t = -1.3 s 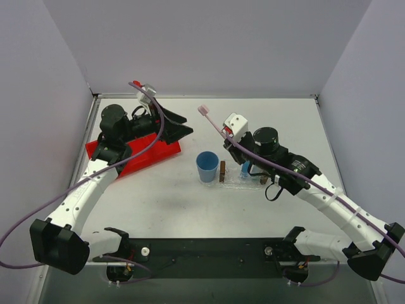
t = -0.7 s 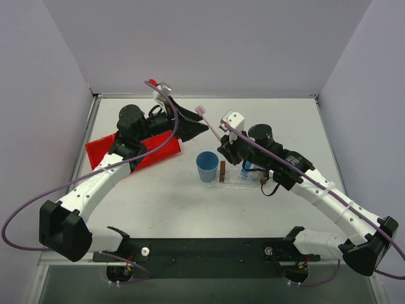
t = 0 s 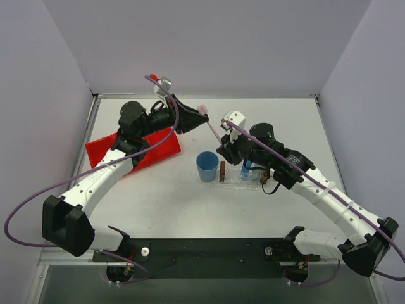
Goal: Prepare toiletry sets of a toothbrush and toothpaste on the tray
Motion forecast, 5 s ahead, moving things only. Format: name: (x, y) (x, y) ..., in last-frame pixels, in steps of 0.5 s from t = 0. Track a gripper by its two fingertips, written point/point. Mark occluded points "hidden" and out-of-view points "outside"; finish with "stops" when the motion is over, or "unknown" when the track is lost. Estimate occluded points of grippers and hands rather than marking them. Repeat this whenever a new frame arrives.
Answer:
pink toothbrush: (213, 127) (216, 135) (219, 142) (221, 150) (223, 149) (229, 148) (231, 149) (231, 150) (232, 151) stops
robot's left gripper: (207, 115)/(208, 117) (214, 123)/(216, 125) (218, 134)/(219, 136) (220, 136)/(221, 138) (218, 132)/(222, 143) (205, 128)/(211, 143) (175, 117)/(185, 129) (171, 120)/(181, 131) stops
robot's right gripper: (217, 150)/(219, 147) (213, 153)/(219, 145) (213, 151)/(219, 144) (216, 148)/(218, 145) (218, 146)/(220, 144) (226, 145)/(228, 143) (228, 147)/(229, 146) (228, 147)/(230, 146) (230, 148)/(231, 147) (228, 151)/(230, 150) (227, 151)/(229, 150)

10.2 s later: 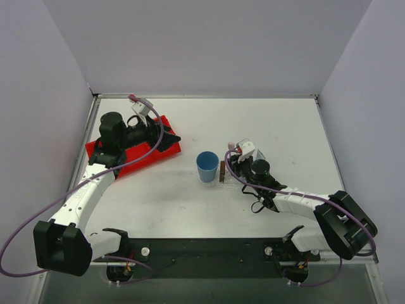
robot's left gripper: (170, 128)/(180, 137) (170, 129)/(180, 138) (171, 129)/(180, 138) (171, 129)/(180, 138) (170, 129)/(180, 138) (163, 125)/(176, 135) (142, 121)/(160, 128) (124, 119)/(145, 123) (123, 117)/(143, 120) (119, 120)/(140, 122) (119, 120)/(140, 122)
robot's right gripper: (226, 159)/(230, 156) (226, 159)/(232, 156) (228, 154)/(234, 150) (230, 147)/(237, 143) (239, 136)/(246, 132) (256, 122)/(270, 118) (281, 118)/(312, 117) (291, 122)/(324, 121) (287, 126)/(318, 125) (290, 125)/(321, 125) (291, 126)/(321, 126)

